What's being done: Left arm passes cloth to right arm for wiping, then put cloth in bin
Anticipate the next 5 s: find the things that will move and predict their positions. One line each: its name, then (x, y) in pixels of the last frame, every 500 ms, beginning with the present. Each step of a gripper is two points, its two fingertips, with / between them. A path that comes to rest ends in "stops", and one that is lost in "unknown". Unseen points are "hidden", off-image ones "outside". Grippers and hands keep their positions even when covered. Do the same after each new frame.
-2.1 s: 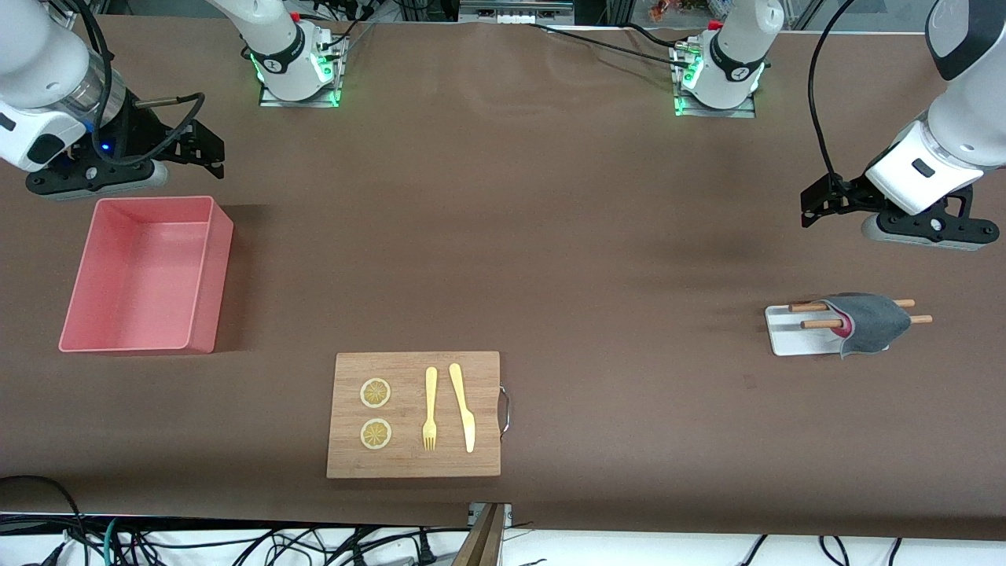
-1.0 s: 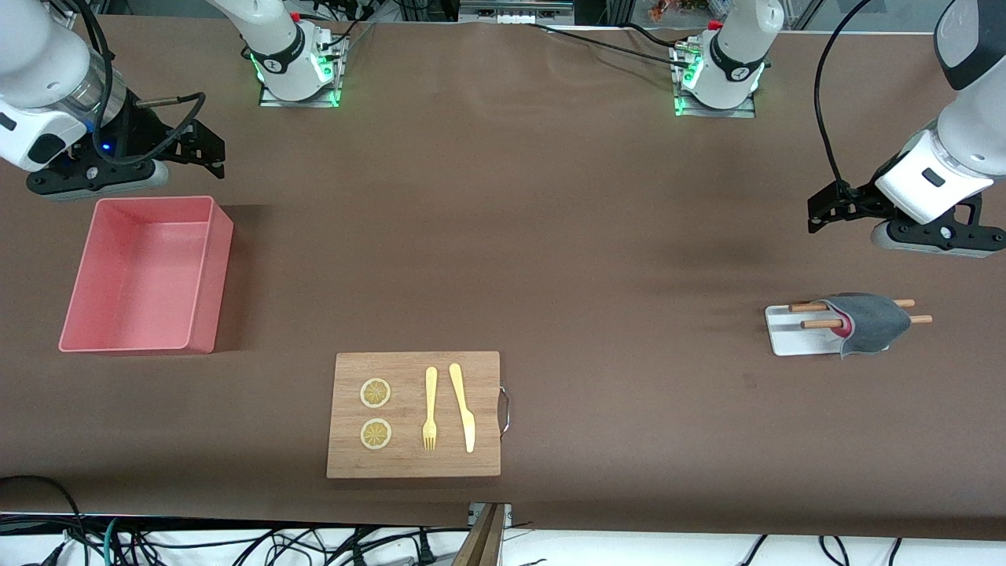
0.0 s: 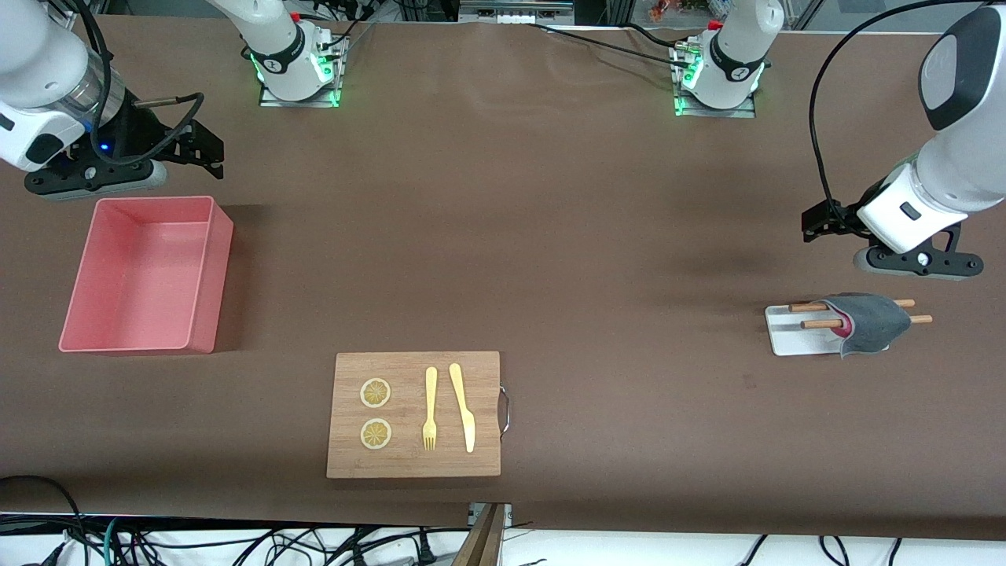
grey and pink cloth: (866, 321) (866, 321) (866, 321) (866, 321) (866, 321) (865, 321) (856, 321) (843, 321) (833, 322) (739, 306) (600, 289)
robot's left gripper: (808, 236)/(868, 241) (832, 284)/(893, 288) (832, 329)/(884, 329) (824, 327)/(866, 328) (832, 326)/(870, 326) (836, 326)/(861, 327) (838, 327)/(856, 328) (844, 329)/(847, 329) (855, 323)/(857, 324) (753, 295)/(756, 296) (601, 268)/(603, 268)
robot's right gripper: (154, 184)/(218, 174) (153, 188)/(217, 179) (152, 189)/(216, 179) (152, 189)/(216, 179) (152, 189)/(216, 179) (151, 189)/(215, 180) (151, 189)/(215, 180) (151, 189)/(215, 180) (150, 189)/(214, 180) (147, 196)/(211, 187) (139, 198)/(203, 190)

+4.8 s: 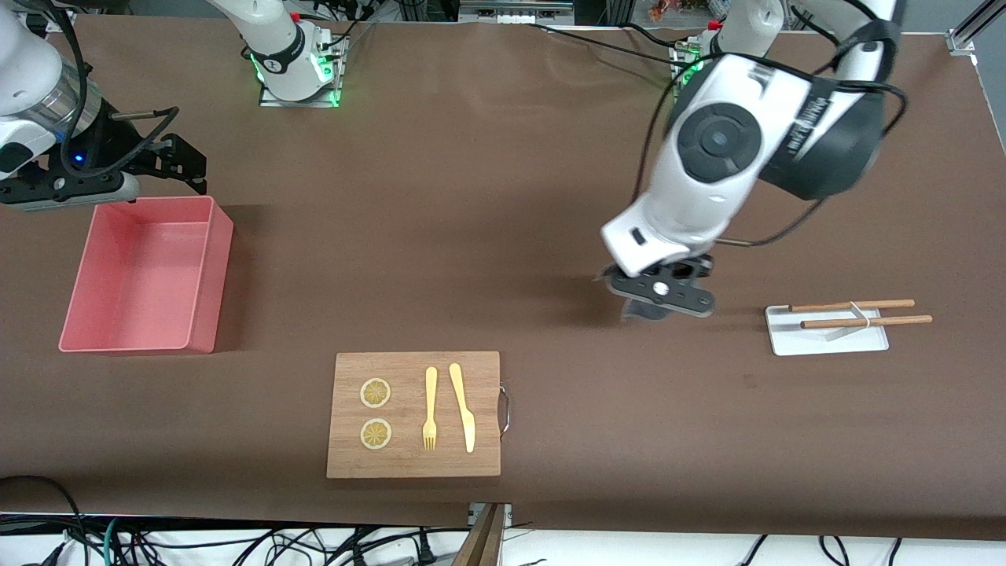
grey and pink cloth: (637, 294) (535, 282) (506, 278) (508, 279) (514, 281) (514, 281) (511, 281) (486, 288) (439, 301) (356, 310) (267, 309)
robot's left gripper: (654, 274)/(656, 274) (529, 257)/(531, 257) (513, 258)/(515, 258) (516, 260)/(518, 260) (522, 261)/(524, 262) (523, 261)/(525, 261) (523, 260)/(525, 261) (524, 256)/(539, 258) (593, 249)/(646, 247) (740, 253)/(801, 251) (817, 275)/(876, 278)
robot's right gripper: (138, 198)/(202, 190) (170, 204)/(229, 180) (324, 192)/(361, 149) (422, 247)/(449, 199) (463, 284)/(488, 236) (483, 298)/(506, 255) (496, 283)/(499, 276) (477, 274)/(478, 272) (432, 278)/(433, 277) (338, 302)/(339, 301) (248, 286)/(249, 285)

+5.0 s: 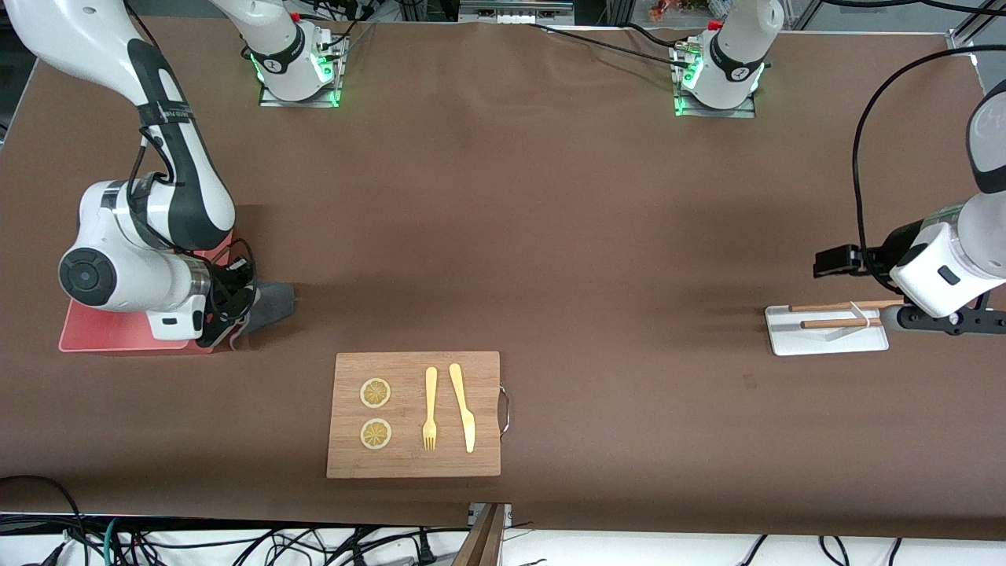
grey and pink cloth: (262, 308) (318, 322) (379, 315) (475, 293) (401, 302) (328, 311) (256, 306) (186, 282) (133, 265) (159, 280) (176, 289)
robot's left gripper: (817, 270)/(877, 274) (833, 263)/(895, 265) (831, 254)/(893, 256) (827, 253)/(889, 256) (824, 252)/(887, 256) stops
robot's right gripper: (247, 288)/(248, 287) (324, 291)/(325, 291) (402, 277)/(403, 276) (482, 253)/(483, 253) (412, 282)/(413, 282) (297, 302)/(299, 302) (239, 271)/(240, 270) (165, 240)/(166, 239) (100, 233)/(101, 232) (133, 245)/(134, 244) (115, 266)/(143, 243)

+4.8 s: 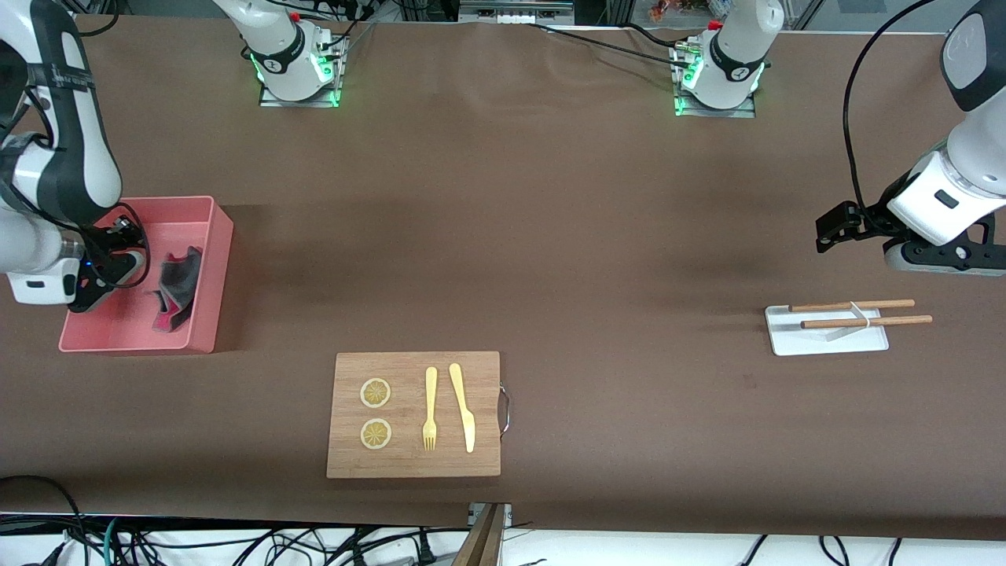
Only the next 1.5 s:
robot's right gripper: (125, 258)/(142, 243) (105, 253)/(154, 224) (128, 203)/(188, 190) (131, 195)/(192, 187)

